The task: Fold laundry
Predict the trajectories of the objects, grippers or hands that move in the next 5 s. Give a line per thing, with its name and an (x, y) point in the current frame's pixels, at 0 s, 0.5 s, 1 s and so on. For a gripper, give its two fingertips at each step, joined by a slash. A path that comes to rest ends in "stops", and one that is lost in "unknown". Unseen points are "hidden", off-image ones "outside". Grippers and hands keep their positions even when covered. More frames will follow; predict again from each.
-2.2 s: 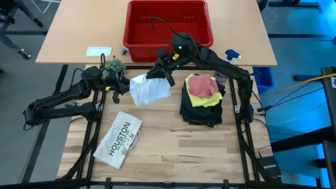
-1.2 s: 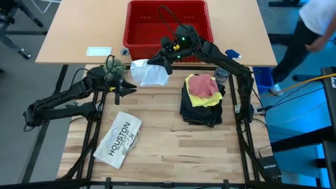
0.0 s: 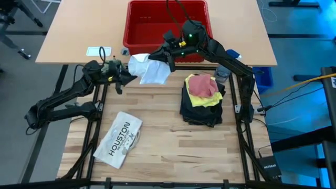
white cloth: (149, 69) (149, 66) (149, 69) (144, 80) (125, 101) (130, 108) (135, 114) (142, 113) (145, 113) (145, 108) (145, 108)
robot's left gripper: (137, 74)/(137, 77) (137, 74)/(137, 74) (132, 75)/(132, 75) (128, 78)/(128, 78) (129, 85)/(129, 85) (120, 107)/(120, 107) (113, 117)/(113, 117) (118, 115)/(118, 115) (121, 114)/(121, 114) (127, 115)/(127, 115) (130, 113)/(130, 113)
robot's right gripper: (148, 57)/(148, 57) (149, 54)/(149, 54) (152, 56)/(152, 56) (156, 66)/(156, 61) (150, 77)/(151, 71) (146, 96)/(145, 92) (140, 106)/(140, 101) (145, 108)/(146, 104) (156, 106)/(156, 106) (143, 97)/(144, 91) (143, 94)/(145, 89)

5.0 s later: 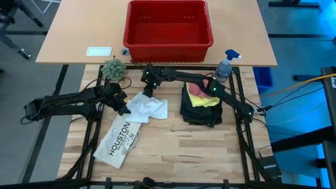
white cloth: (145, 108) (145, 108) (146, 108) (148, 103) (151, 98) (150, 99) (149, 98) (148, 96) (148, 96) (149, 97) (149, 101)
robot's left gripper: (130, 113)/(130, 113) (131, 112)/(131, 112) (135, 109)/(135, 109) (136, 107)/(136, 107) (140, 93)/(140, 93) (145, 93)/(145, 93) (145, 92)/(145, 92) (145, 91)/(145, 91) (144, 89)/(144, 89) (143, 88)/(143, 88) (136, 100)/(136, 100)
robot's right gripper: (143, 94)/(145, 89) (144, 96)/(146, 91) (145, 96)/(147, 93) (149, 88)/(149, 88) (148, 88)/(148, 88) (146, 90)/(146, 89) (144, 95)/(145, 91) (144, 91)/(146, 87) (140, 90)/(142, 85) (144, 90)/(145, 88) (152, 95)/(153, 93)

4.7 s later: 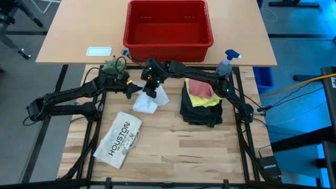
white cloth: (150, 97) (148, 103) (148, 101) (147, 99) (147, 97) (145, 94) (145, 94) (145, 94) (145, 94) (152, 103) (156, 110)
robot's left gripper: (142, 88)/(142, 88) (132, 106)/(132, 106) (135, 93)/(135, 93) (141, 91)/(142, 91) (138, 85)/(140, 86) (132, 85)/(134, 86) (128, 100)/(130, 101) (123, 99)/(124, 99) (125, 108)/(126, 109) (128, 117)/(128, 118) (125, 118)/(126, 118)
robot's right gripper: (143, 91)/(143, 90) (151, 101)/(152, 99) (147, 105)/(147, 102) (147, 95)/(148, 93) (146, 95)/(147, 93) (145, 93)/(146, 90) (149, 104)/(149, 101) (147, 104)/(148, 101) (145, 101)/(146, 99) (148, 103)/(149, 102) (163, 120)/(163, 120)

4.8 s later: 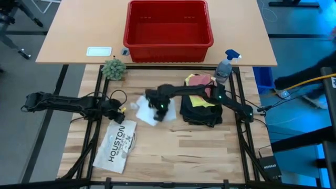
white cloth: (155, 109) (157, 111) (158, 113) (158, 113) (158, 112) (158, 116) (159, 122) (157, 117) (158, 113) (159, 110) (159, 110)
robot's left gripper: (122, 119)/(123, 120) (133, 110)/(134, 110) (136, 108)/(136, 109) (140, 108)/(140, 108) stops
robot's right gripper: (160, 118)/(160, 118) (161, 109)/(161, 109) (153, 108)/(153, 108) (152, 98)/(152, 98) (151, 96)/(156, 92) (148, 102)/(155, 99) (149, 109)/(150, 109) (148, 103)/(148, 103) (160, 96)/(160, 96) (156, 96)/(160, 93) (158, 95)/(168, 92)

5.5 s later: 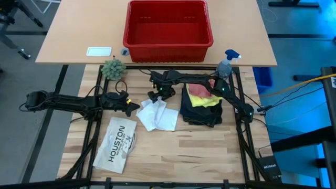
white cloth: (157, 115) (156, 118) (162, 120) (170, 124) (169, 124) (168, 122) (167, 121) (166, 120) (160, 114) (150, 105) (140, 87)
robot's left gripper: (140, 107)/(140, 107) (142, 103)/(142, 103) (143, 99)/(143, 101) (147, 108)/(147, 112) (158, 109)/(158, 112) (161, 112)/(160, 115) (160, 111)/(160, 114) (161, 110)/(160, 113) (161, 110)/(161, 110) (151, 95)/(151, 96) (138, 87)/(138, 87)
robot's right gripper: (154, 103)/(163, 101) (154, 105)/(154, 104) (157, 108)/(157, 108) (169, 117)/(169, 117) (167, 115)/(167, 115) (166, 114)/(166, 114) (166, 111)/(166, 111) (164, 110)/(164, 110) (163, 108)/(163, 107) (169, 97)/(169, 91) (171, 90)/(171, 84)

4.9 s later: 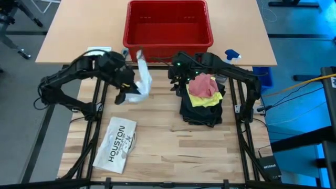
white cloth: (140, 84) (139, 99) (142, 99) (146, 99) (148, 96) (143, 70) (150, 108) (147, 97) (144, 86) (146, 106) (148, 122)
robot's left gripper: (141, 91)/(141, 91) (137, 81)/(137, 81) (143, 85)/(143, 85) (142, 86)/(142, 86) (145, 80)/(145, 80) (142, 71)/(142, 71) (146, 119)/(146, 119) (146, 87)/(146, 87) (143, 75)/(143, 75) (145, 121)/(145, 121) (146, 118)/(146, 118)
robot's right gripper: (171, 90)/(172, 84) (172, 90)/(172, 84) (166, 89)/(166, 83) (171, 92)/(172, 85) (175, 89)/(176, 83) (176, 86)/(177, 80) (175, 89)/(175, 83) (170, 87)/(171, 80) (171, 86)/(172, 79) (172, 88)/(173, 82) (170, 97)/(170, 91)

